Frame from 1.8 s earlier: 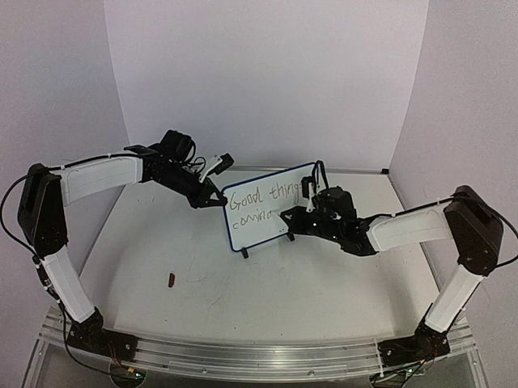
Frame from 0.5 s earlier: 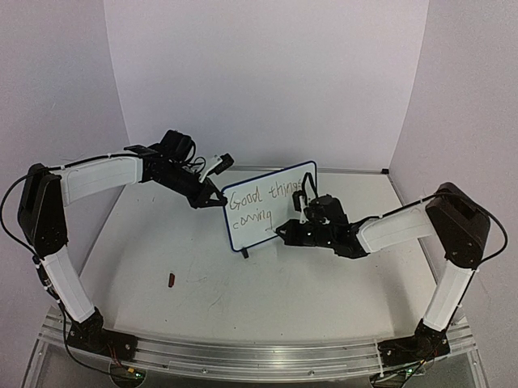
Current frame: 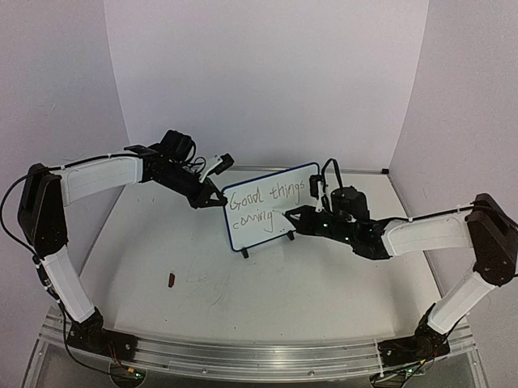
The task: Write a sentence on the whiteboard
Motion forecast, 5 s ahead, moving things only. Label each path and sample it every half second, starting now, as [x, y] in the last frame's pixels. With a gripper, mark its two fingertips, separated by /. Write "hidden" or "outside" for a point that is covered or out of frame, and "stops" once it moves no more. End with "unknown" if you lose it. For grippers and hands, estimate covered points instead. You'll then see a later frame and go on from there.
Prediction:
blue-framed whiteboard: [273, 206] [273, 206] [272, 206] [273, 206] [272, 206] [266, 206] [261, 208] stops
white marker pen: [292, 217] [294, 224] [293, 224] [295, 224] [329, 208] [350, 209] [354, 210] [355, 211] [357, 216] [354, 227] [355, 235]
left gripper: [227, 202]/[225, 199] [227, 202]/[225, 199] [227, 202]/[225, 199] [227, 202]/[226, 199] [226, 202]/[225, 199] [220, 203]/[219, 199] [212, 204]/[212, 200] [202, 218]/[205, 212] [166, 233]/[180, 225] [162, 264]/[180, 254] [163, 282]/[184, 271]
right gripper: [285, 216]/[285, 213] [287, 222]/[287, 219] [285, 222]/[286, 219] [287, 222]/[288, 219] [322, 207]/[323, 203] [344, 208]/[345, 203] [349, 209]/[351, 205] [351, 209]/[352, 205] [352, 215]/[353, 211] [348, 227]/[349, 223] [349, 235]/[350, 231]

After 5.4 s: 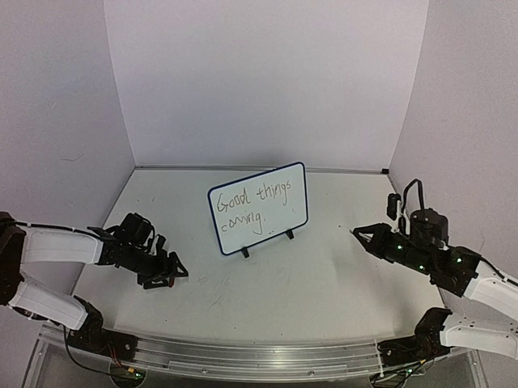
white marker pen: [359, 234] [358, 236] [356, 238] [355, 239] [352, 242] [345, 248] [337, 255] [322, 266] [303, 283] [302, 290] [300, 293]
red marker cap: [172, 280] [179, 274] [183, 271] [183, 271] hidden hidden hidden [232, 295] [265, 308] [268, 306] [269, 306]
left gripper: [168, 285]/[188, 275] [179, 276]/[199, 267] [185, 270]/[203, 264] [187, 273]/[201, 269] [191, 279]/[201, 275] [197, 284]/[203, 280] [203, 289]/[206, 284] [229, 302]/[231, 297] [261, 315]/[262, 309] [264, 313]/[265, 306] [265, 314]/[267, 307]
right gripper: [352, 233]/[354, 230] [351, 235]/[353, 232] [350, 237]/[351, 234] [349, 238]/[350, 235] [346, 242]/[347, 238] [339, 249]/[339, 245] [332, 256]/[332, 252] [318, 267]/[318, 263] [302, 283]/[301, 278] [301, 290]/[300, 285] [301, 293]/[300, 288]

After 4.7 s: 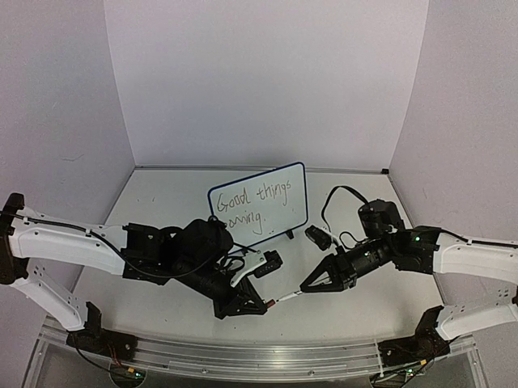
white marker pen: [301, 292] [299, 293] [299, 295] [297, 298] [297, 300] [298, 303] [298, 304] [298, 303] [297, 301] [297, 297] [294, 292]
red marker cap: [269, 305] [270, 306] [270, 307] [271, 309] [274, 310] [275, 313] [275, 315] [275, 314] [275, 311] [275, 308] [272, 302]
left gripper: [265, 313]/[266, 306] [265, 314]/[267, 307] [265, 315]/[267, 308] [268, 317]/[268, 310] [270, 318]/[271, 311] [272, 321]/[273, 314] [272, 322]/[273, 315] [272, 322]/[273, 315] [271, 318]/[272, 312] [271, 315]/[272, 308] [268, 309]/[269, 302]
right gripper: [301, 292]/[300, 287] [300, 293]/[299, 289] [300, 295]/[299, 290] [298, 298]/[297, 292] [296, 300]/[295, 295] [293, 305]/[291, 300] [292, 307]/[291, 302] [292, 306]/[291, 302] [292, 303]/[291, 298] [290, 300]/[288, 295] [286, 296]/[283, 290]

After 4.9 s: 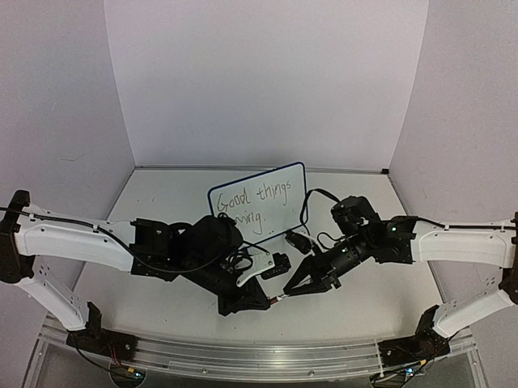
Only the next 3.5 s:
white marker pen: [295, 291] [292, 295] [293, 294] [276, 288] [227, 268] [192, 252] [180, 252] [172, 255]
red marker cap: [272, 302] [271, 306] [272, 306] [255, 302] [214, 285] [187, 268] [176, 267] [167, 269]
left gripper: [269, 308]/[270, 302] [267, 313]/[268, 306] [268, 313]/[270, 306] [251, 308]/[253, 302] [211, 291]/[214, 285] [183, 274]/[188, 270] [168, 258]/[175, 255] [147, 226]/[159, 223]
right gripper: [286, 295]/[283, 289] [285, 299]/[282, 294] [287, 298]/[282, 291] [302, 268]/[295, 261] [329, 239]/[320, 230] [350, 234]/[340, 221] [361, 229]/[355, 216] [376, 226]/[372, 212]

